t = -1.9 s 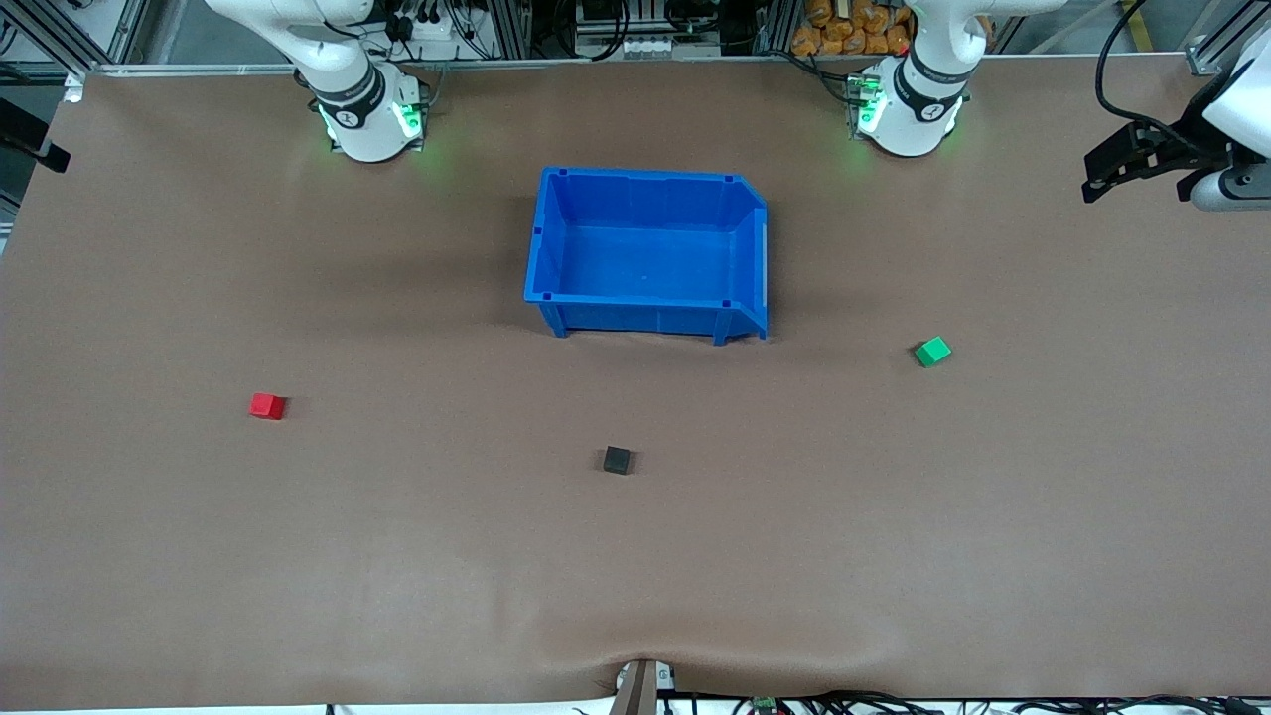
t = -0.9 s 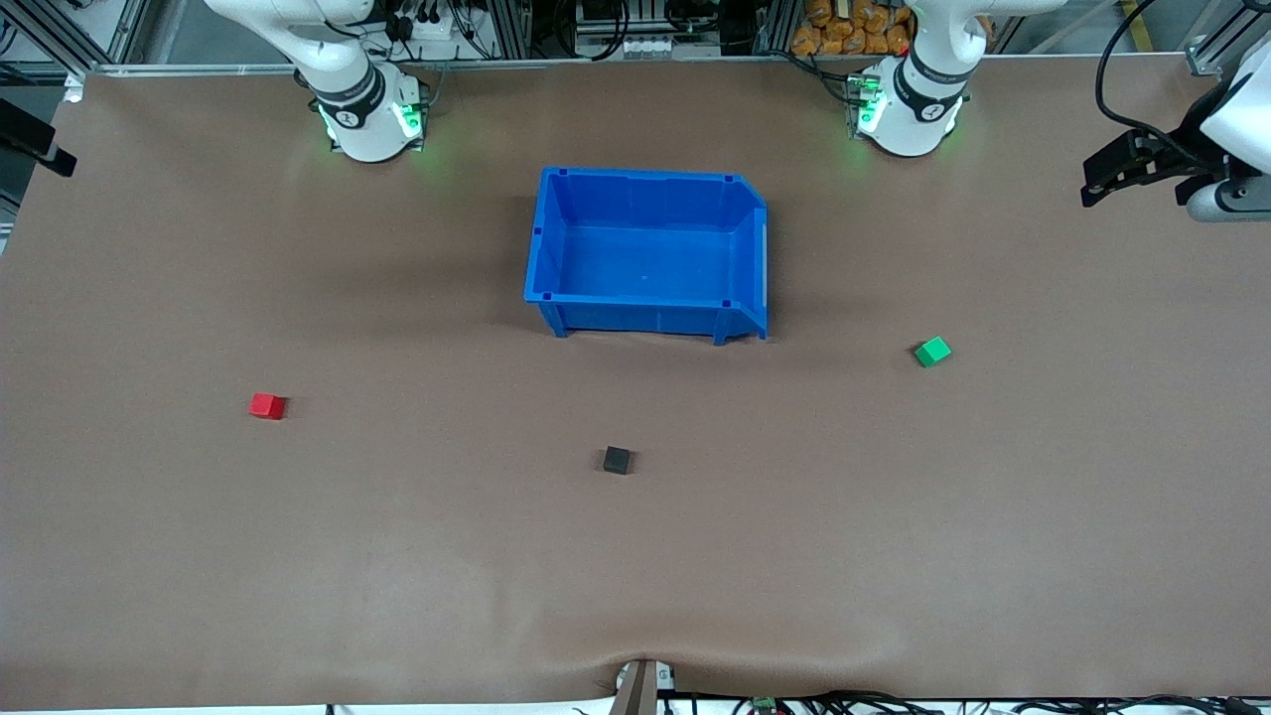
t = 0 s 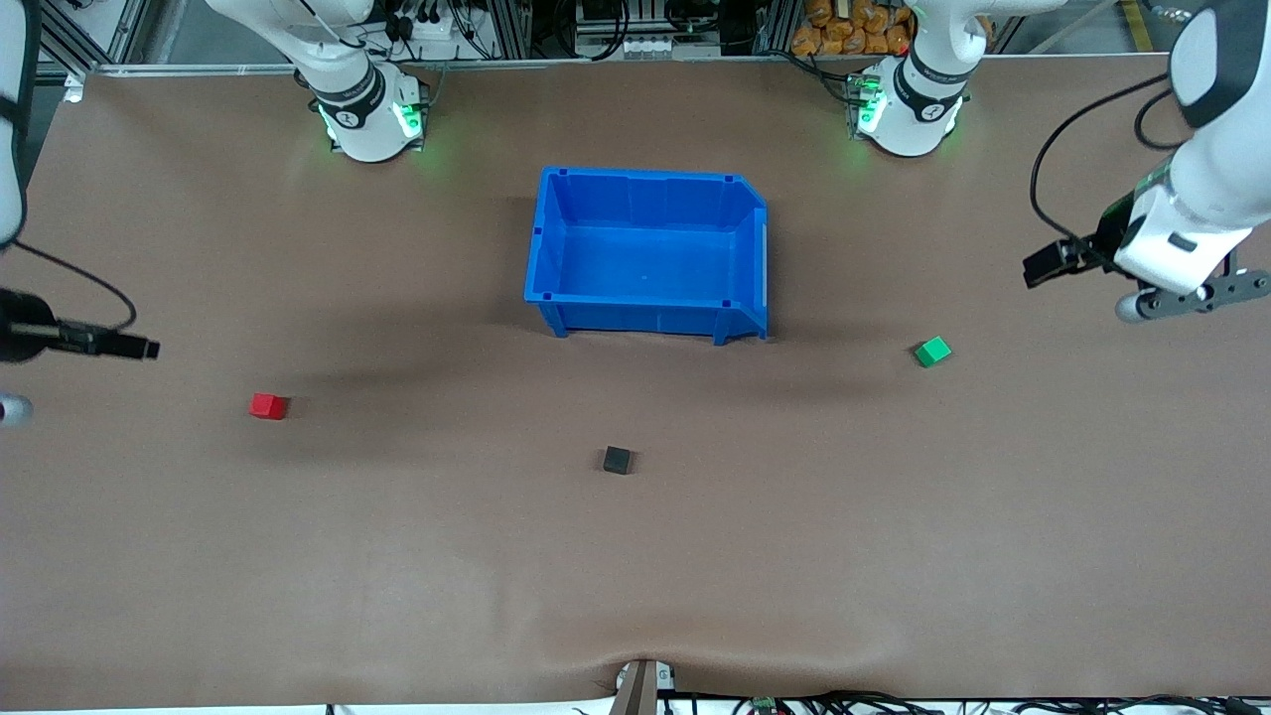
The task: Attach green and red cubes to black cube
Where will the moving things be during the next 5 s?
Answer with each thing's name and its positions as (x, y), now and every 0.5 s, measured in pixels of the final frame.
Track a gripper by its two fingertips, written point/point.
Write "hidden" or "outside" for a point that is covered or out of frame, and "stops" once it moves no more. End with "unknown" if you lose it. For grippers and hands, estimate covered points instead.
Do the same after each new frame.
red cube: (266, 405) (266, 405) (266, 405) (266, 405) (266, 405) (341, 417) (428, 431) (522, 449) (574, 453) (604, 450) (610, 452)
green cube: (931, 352) (931, 352) (931, 352) (931, 352) (931, 352) (920, 369) (907, 389) (879, 414) (807, 438) (778, 446) (759, 440)
robot's left gripper: (1035, 285)/(1106, 269) (1014, 333)/(1070, 310) (969, 364)/(1013, 337) (934, 371)/(976, 347) (928, 366)/(963, 346) (932, 364)/(950, 352) (925, 378)/(938, 363) (885, 427)/(892, 408) (807, 455)/(810, 434) (787, 460)/(789, 438) (769, 451)/(768, 429)
robot's right gripper: (89, 339)/(153, 351) (161, 376)/(214, 389) (193, 387)/(245, 399) (223, 406)/(270, 415) (248, 408)/(274, 412) (275, 397)/(295, 405) (397, 397)/(409, 416) (523, 441)/(523, 465) (581, 440)/(581, 462) (609, 441)/(608, 463) (586, 444)/(585, 495)

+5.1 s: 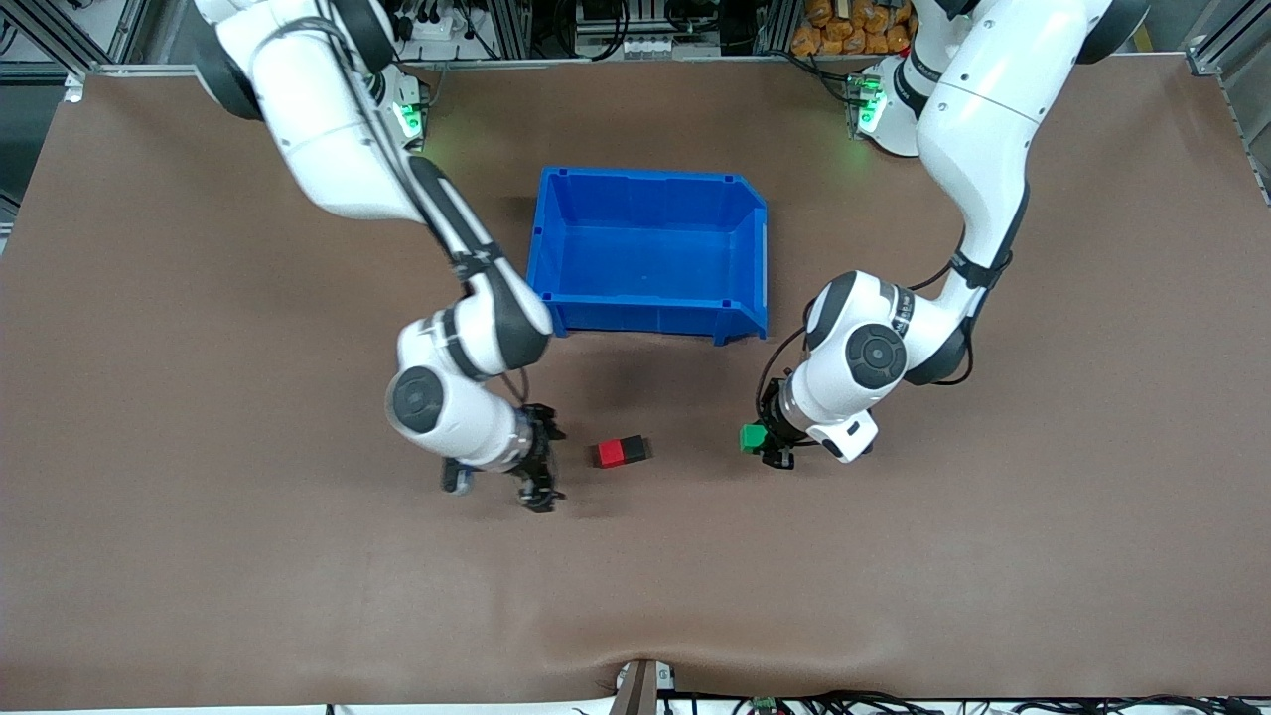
red cube: (610, 453) (610, 453) (610, 453) (610, 453) (612, 450) (615, 446) (612, 442) (611, 435) (610, 425) stops
green cube: (753, 437) (725, 438) (697, 440) (671, 441) (666, 440) (660, 439) (653, 438) (653, 432) stops
robot's left gripper: (762, 448)/(760, 425) (726, 457)/(722, 435) (694, 452)/(689, 431) (682, 450)/(677, 429) (674, 451)/(670, 430) (668, 449)/(664, 428) (662, 447)/(658, 426) (661, 441)/(659, 420) (662, 442)/(664, 401) (693, 444)/(712, 391) (818, 408)/(864, 359)
robot's right gripper: (558, 440)/(557, 495) (404, 399)/(424, 458) (243, 346)/(288, 395) (61, 268)/(142, 277) (46, 248)/(127, 247) outside/(68, 214) outside/(71, 203) outside/(74, 201) outside/(81, 194) stops

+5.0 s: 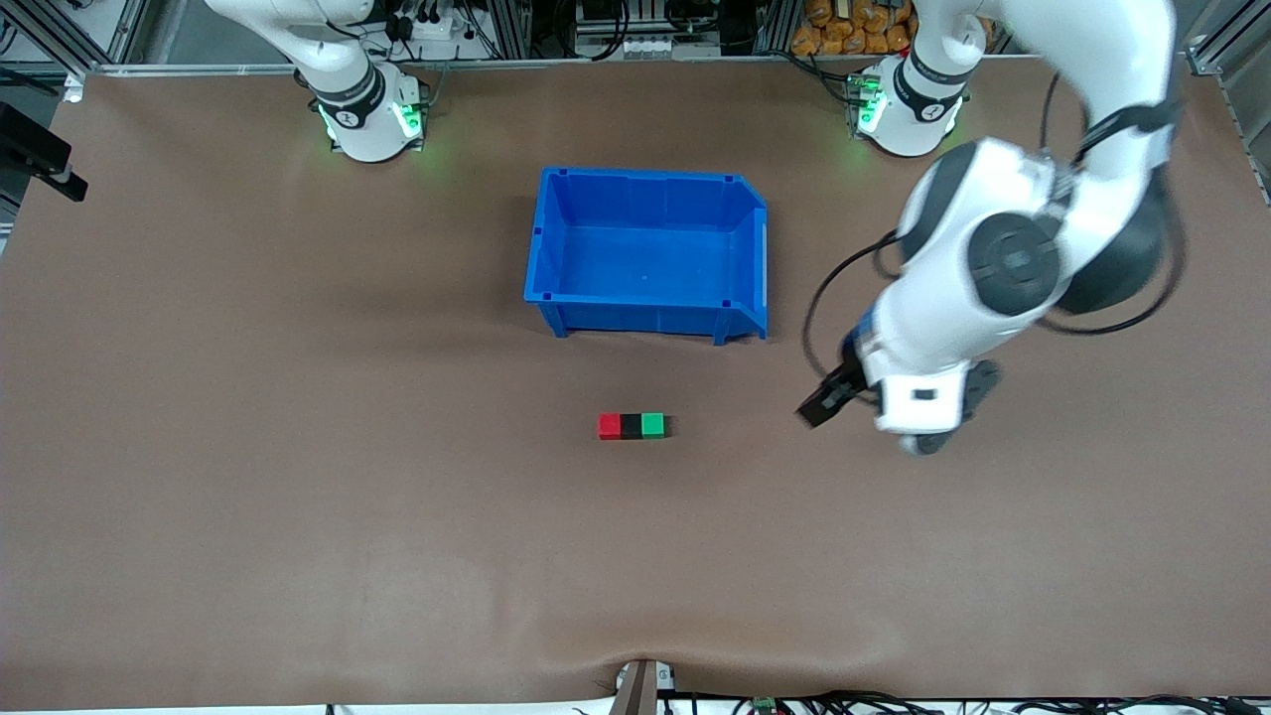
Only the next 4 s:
robot's left gripper: (818, 408)/(864, 359) (983, 357)/(1048, 325) (1056, 292)/(1132, 276) (1065, 227)/(1146, 213) (1072, 193)/(1159, 185) (1085, 190)/(1173, 182) (1086, 185)/(1175, 178) stops

